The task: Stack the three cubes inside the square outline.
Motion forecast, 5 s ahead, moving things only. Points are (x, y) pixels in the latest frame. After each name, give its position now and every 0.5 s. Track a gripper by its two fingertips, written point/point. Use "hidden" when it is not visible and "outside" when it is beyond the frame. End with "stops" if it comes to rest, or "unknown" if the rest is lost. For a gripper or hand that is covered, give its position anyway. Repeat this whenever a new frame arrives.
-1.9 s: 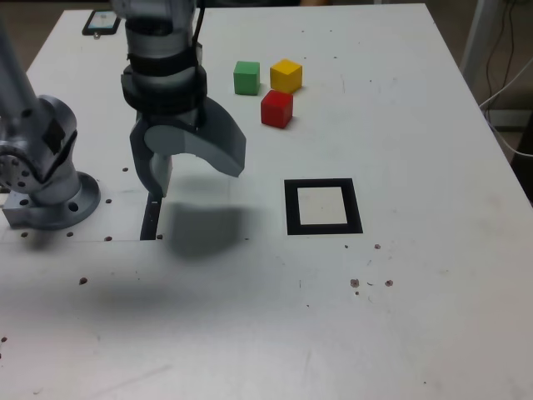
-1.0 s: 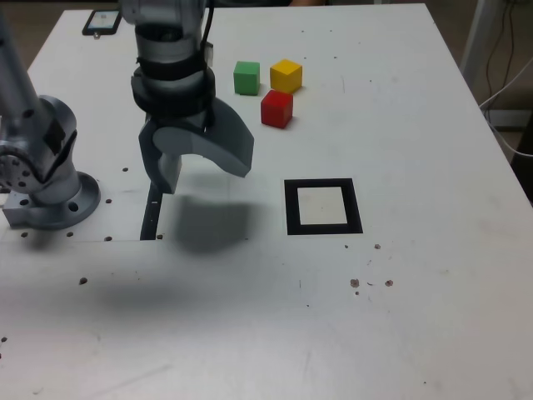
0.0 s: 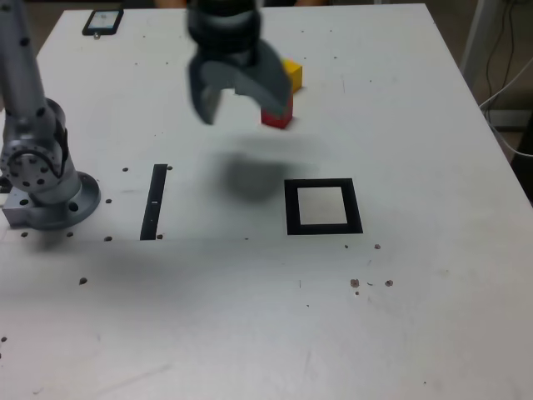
red cube: (277, 109) (277, 109) (277, 109) (277, 109) (277, 109) (278, 109) (281, 106) (271, 91) (269, 117) (296, 175) (313, 187)
gripper: (284, 130)/(216, 115) (289, 113)/(227, 100) (304, 122)/(246, 106) (304, 128)/(252, 112) (299, 128)/(262, 116) (296, 134)/(266, 124) (297, 131)/(274, 124) (290, 106)/(266, 102) (284, 143)/(259, 137) (304, 206)/(277, 199) (330, 213)/(304, 210)

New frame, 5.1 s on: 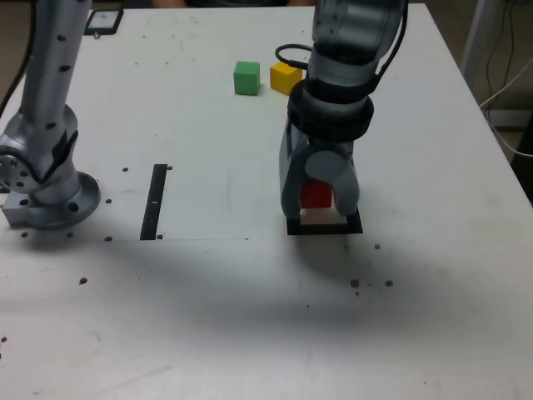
gripper: (327, 212)/(301, 209) (337, 219)/(307, 216) (365, 215)/(300, 207) (377, 155)/(298, 149) (346, 54)/(273, 56) (322, 35)/(261, 48) (306, 45)/(259, 61) (313, 63)/(275, 77) (314, 69)/(280, 83) (305, 69)/(279, 80) (300, 74)/(284, 81)

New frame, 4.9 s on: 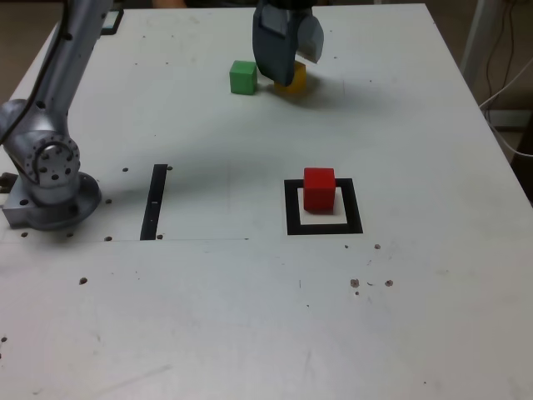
yellow cube: (290, 76) (303, 64) (317, 52) (317, 79) (314, 117) (311, 155) (310, 168) (316, 166) (319, 168) stops
gripper: (304, 71)/(284, 81) (301, 80)/(288, 86) (318, 66)/(303, 70) (331, 76)/(308, 75) (324, 131)/(297, 128) (325, 164)/(299, 161) (325, 178)/(298, 175) (333, 174)/(304, 171) (350, 180)/(308, 175) (370, 168)/(299, 162) (347, 137)/(272, 139)

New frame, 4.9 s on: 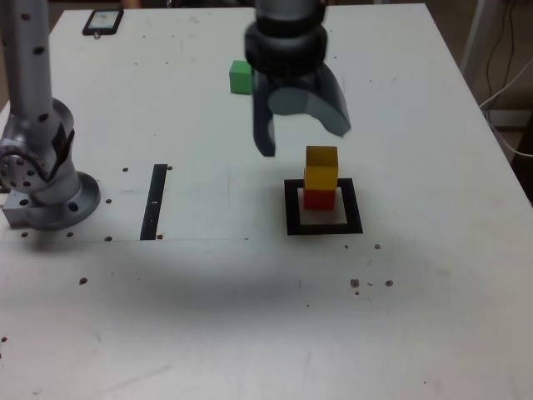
green cube: (243, 77) (243, 77) (243, 77) (243, 77) (243, 77) (243, 77) (243, 77) (243, 77) (240, 77) (241, 73) (248, 48)
gripper: (350, 144)/(275, 144) (335, 128)/(263, 127) (314, 99)/(249, 102) (300, 66)/(240, 69) (271, 48)/(217, 49) (270, 65)/(219, 60) (266, 82)/(219, 75) (270, 87)/(227, 81) (259, 92)/(227, 87) (254, 87)/(235, 84) (261, 60)/(240, 58)

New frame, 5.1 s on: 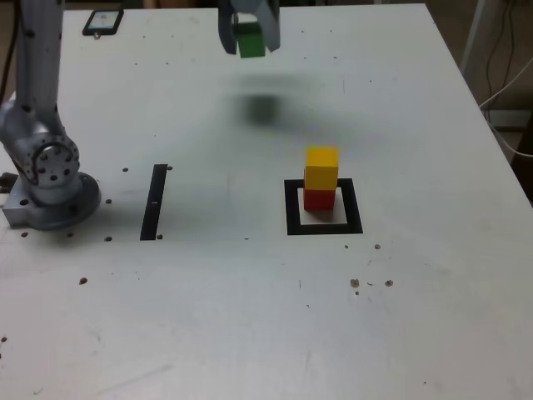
green cube: (250, 40) (274, 48) (298, 72) (308, 104) (312, 123) (316, 137) (318, 142) (320, 144) stops
gripper: (266, 51)/(244, 49) (291, 55)/(266, 52) (314, 85)/(286, 83) (327, 121)/(299, 118) (322, 143)/(293, 138) (339, 154)/(303, 148) (367, 154)/(307, 145) (376, 142)/(300, 132) (334, 109)/(251, 102) (225, 130)/(148, 119) (188, 179)/(115, 167)

